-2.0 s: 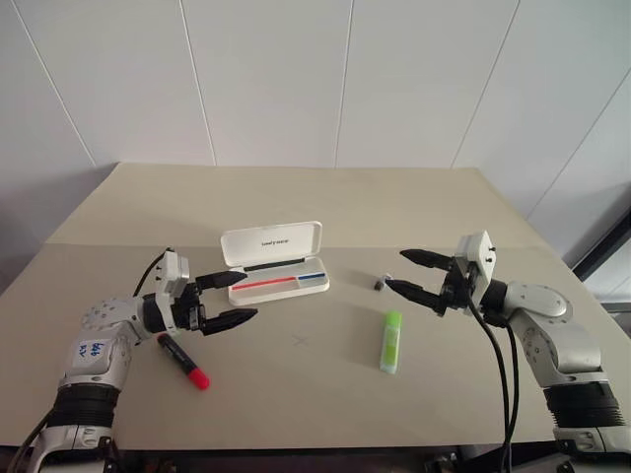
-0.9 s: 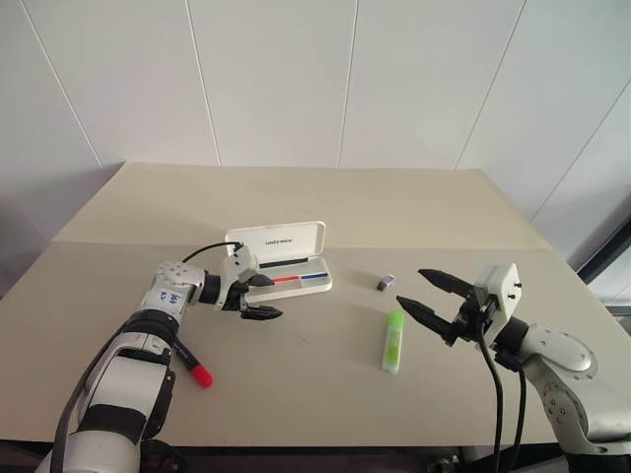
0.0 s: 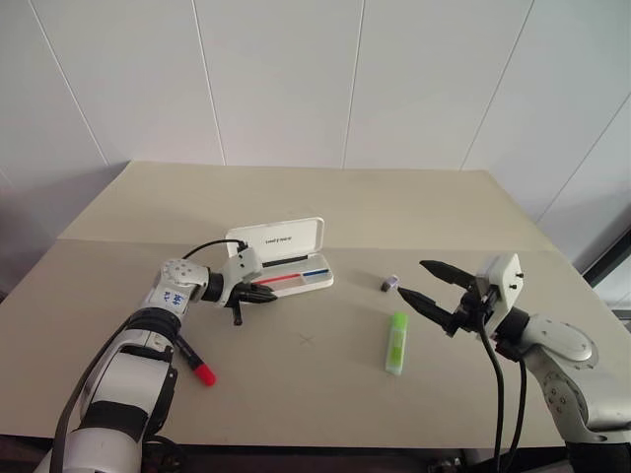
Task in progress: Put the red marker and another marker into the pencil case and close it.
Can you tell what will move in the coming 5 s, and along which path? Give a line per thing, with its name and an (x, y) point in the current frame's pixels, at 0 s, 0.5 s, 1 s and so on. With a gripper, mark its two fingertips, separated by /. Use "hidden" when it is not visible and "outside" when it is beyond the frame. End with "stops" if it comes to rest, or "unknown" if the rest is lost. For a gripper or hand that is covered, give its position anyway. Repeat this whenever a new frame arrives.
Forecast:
white pencil case: (280, 260) (275, 254) (292, 298) (300, 306) (302, 309) (303, 309) (303, 309) (303, 309) (299, 310) stops
left gripper: (274, 290)/(278, 298) (271, 289)/(276, 296) (277, 333)/(280, 342) (284, 340)/(287, 349) (294, 325)/(292, 365) (271, 291)/(286, 331) (246, 298)/(274, 328) (223, 317)/(261, 336) (182, 330)/(233, 333) (144, 345)/(211, 324) (152, 353)/(197, 337)
right gripper: (419, 262)/(397, 288) (421, 274)/(402, 303) (424, 301)/(415, 334) (431, 300)/(422, 334) (432, 298)/(422, 332) (426, 297)/(418, 334) (410, 292)/(406, 328) (393, 287)/(393, 321) (386, 286)/(387, 319) stops

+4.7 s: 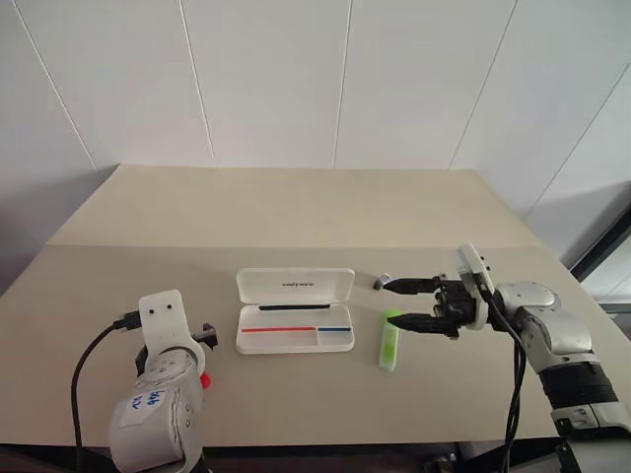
black marker with red cap: (185, 360) (184, 361) hidden hidden (297, 303) (295, 309) (297, 310) stops
left gripper: (144, 350)/(208, 327) (158, 355)/(190, 343) (152, 321)/(169, 316) (223, 311)/(230, 313) (295, 302)/(291, 309) (312, 307)/(309, 316) (318, 310)/(315, 319) (321, 289)/(323, 331) (301, 290)/(307, 339) (267, 303)/(269, 358) (252, 303)/(254, 357)
right gripper: (383, 286)/(385, 319) (384, 289)/(386, 322) (385, 288)/(386, 320) (396, 289)/(395, 321) (407, 290)/(403, 323) (413, 293)/(407, 327) (414, 294)/(407, 327) (408, 305)/(399, 337) (399, 314)/(377, 333) (404, 317)/(377, 330) (410, 314)/(379, 330)

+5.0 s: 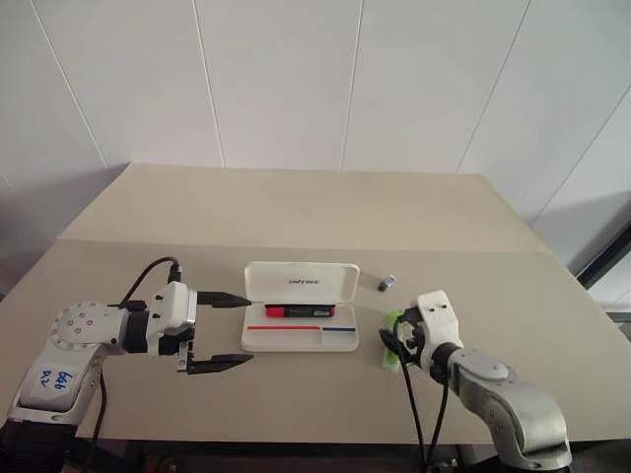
white pencil case: (301, 306) (297, 308) (300, 309) (297, 311) (294, 312) (291, 313) (289, 313) stops
black marker with red cap: (301, 311) (296, 312) (299, 314) (296, 315) (294, 316) (291, 316) (289, 316) stops
green highlighter: (394, 342) (390, 342) (388, 341) (379, 335) (369, 328) (341, 324) (312, 326) (289, 327) (276, 331) (268, 337) (272, 344)
left gripper: (252, 303)/(254, 357) (250, 302)/(254, 355) (248, 300)/(254, 353) (243, 297)/(249, 349) (236, 293)/(244, 344) (233, 292)/(241, 341) (232, 295)/(241, 344) (227, 298)/(237, 348) (220, 300)/(231, 349) stops
right gripper: (410, 314)/(379, 330) (411, 321)/(374, 331) (395, 327)/(373, 336) (382, 322)/(366, 335) (366, 317)/(358, 334) (331, 313)/(329, 333) (302, 314)/(300, 334) (279, 317)/(277, 336) (266, 320)/(263, 340) (258, 321)/(255, 345) (259, 315)/(258, 349)

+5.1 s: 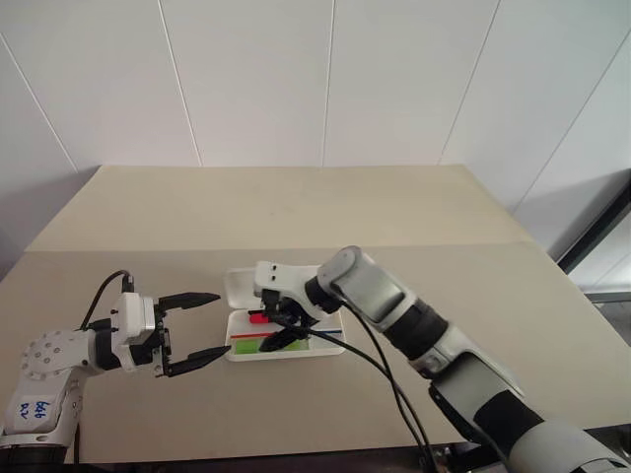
small eraser in purple sleeve: hidden (376, 282) (376, 282) (375, 282) (374, 282) (372, 283) (371, 284) (381, 270) (403, 237) (363, 259) (330, 308)
left gripper: (221, 297)/(232, 346) (229, 294)/(240, 343) (240, 286)/(251, 335) (241, 285)/(252, 334) (243, 285)/(254, 333) (243, 285)/(254, 333) (243, 285)/(254, 333) (243, 285)/(254, 333) (244, 285)/(254, 334) (236, 290)/(246, 340) (225, 295)/(236, 346)
right gripper: (259, 313)/(258, 350) (348, 350)/(348, 386) (399, 283)/(380, 307) (397, 271)/(367, 281) (392, 275)/(356, 281) (391, 278)/(354, 282) (390, 281)/(352, 283) (391, 268)/(371, 273) (411, 236)/(394, 243) (371, 254)/(362, 267) (338, 302)/(332, 316)

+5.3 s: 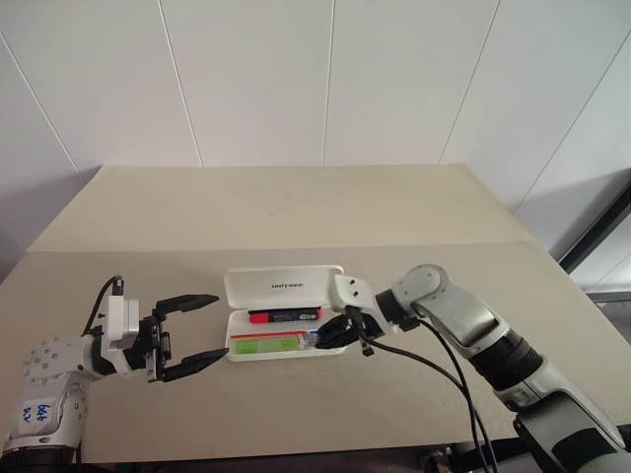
white pencil case: (285, 312) (285, 312) (285, 312) (289, 311) (292, 310) (292, 313) (294, 320) (294, 328) stops
small eraser in purple sleeve: (310, 338) (321, 336) (328, 341) (332, 341) (335, 340) (335, 340) (336, 340) hidden hidden hidden hidden
left gripper: (219, 298)/(230, 349) (213, 305)/(219, 359) (210, 300)/(218, 352) (209, 262)/(226, 309) (222, 239)/(231, 258) (241, 261)/(244, 272) (254, 280)/(254, 286) (263, 307)/(263, 311) (270, 321)/(268, 326) (293, 298)/(292, 303) (258, 270)/(260, 288)
right gripper: (317, 330)/(314, 346) (330, 327)/(328, 342) (325, 313)/(330, 347) (333, 279)/(336, 319) (365, 266)/(363, 304) (379, 268)/(376, 304) (392, 269)/(389, 304) (406, 272)/(405, 306) (411, 274)/(412, 307) stops

